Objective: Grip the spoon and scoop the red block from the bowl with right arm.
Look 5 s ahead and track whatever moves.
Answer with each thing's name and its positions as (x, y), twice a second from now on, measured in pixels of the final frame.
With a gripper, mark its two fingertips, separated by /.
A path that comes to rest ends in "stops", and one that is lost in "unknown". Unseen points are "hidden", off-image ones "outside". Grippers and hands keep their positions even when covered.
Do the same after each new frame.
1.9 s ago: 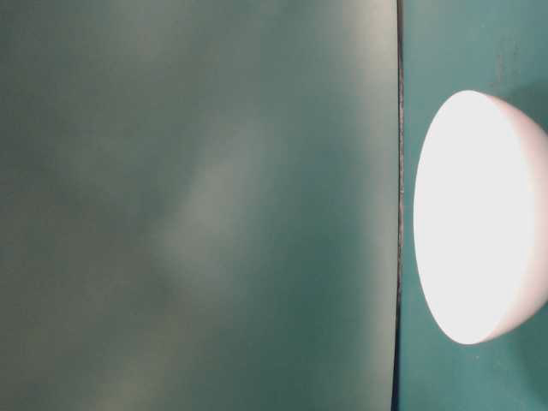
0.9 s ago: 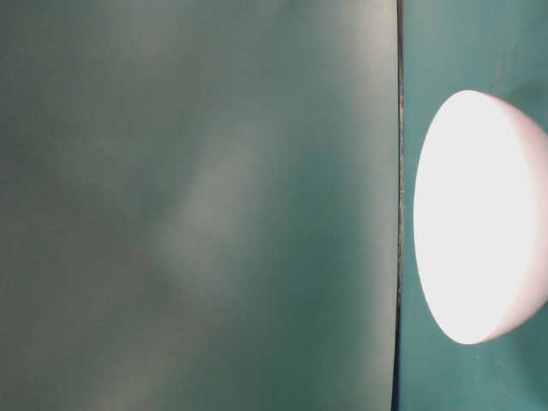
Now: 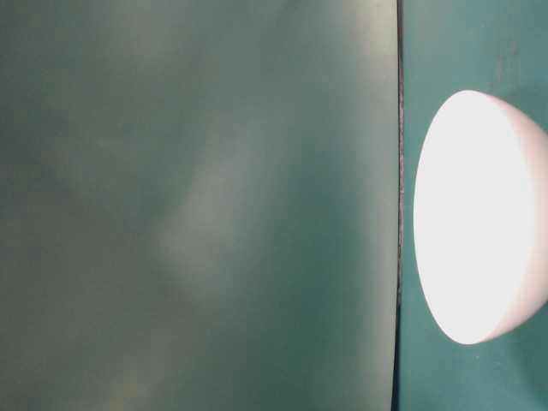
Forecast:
red plastic spoon: hidden hidden hidden (496, 13) (378, 76) (365, 133) (404, 128) (433, 122) (453, 146) (450, 174) (445, 189)
small red block: hidden hidden hidden hidden hidden hidden hidden hidden hidden (505, 255) (497, 277)
robot's right gripper: outside outside outside outside outside (307, 75)/(325, 83) (364, 109)/(366, 106) (396, 98)/(391, 96) (419, 152)/(411, 148) (422, 150)/(411, 144) (406, 186)/(399, 175)

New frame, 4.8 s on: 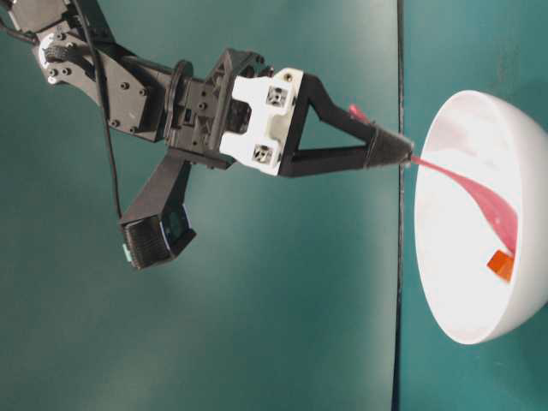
red plastic spoon: (449, 174) (439, 214) (404, 188) (370, 162) (382, 147) (422, 138) (462, 131) (452, 173) (443, 208) (436, 216) (416, 188)
small red block: (503, 265) (489, 295) (495, 283) (501, 270) (507, 257) (514, 243) (520, 230) (506, 271) (492, 297) (477, 302) (444, 278)
robot's right gripper: (413, 168)/(404, 160) (400, 209)/(393, 195) (373, 190)/(370, 178) (333, 103)/(339, 99) (385, 121)/(383, 110) (392, 98)/(388, 88) (425, 127)/(416, 116) (408, 188)/(401, 169) (410, 203)/(404, 183) (411, 210)/(404, 190) (389, 156)/(385, 145)

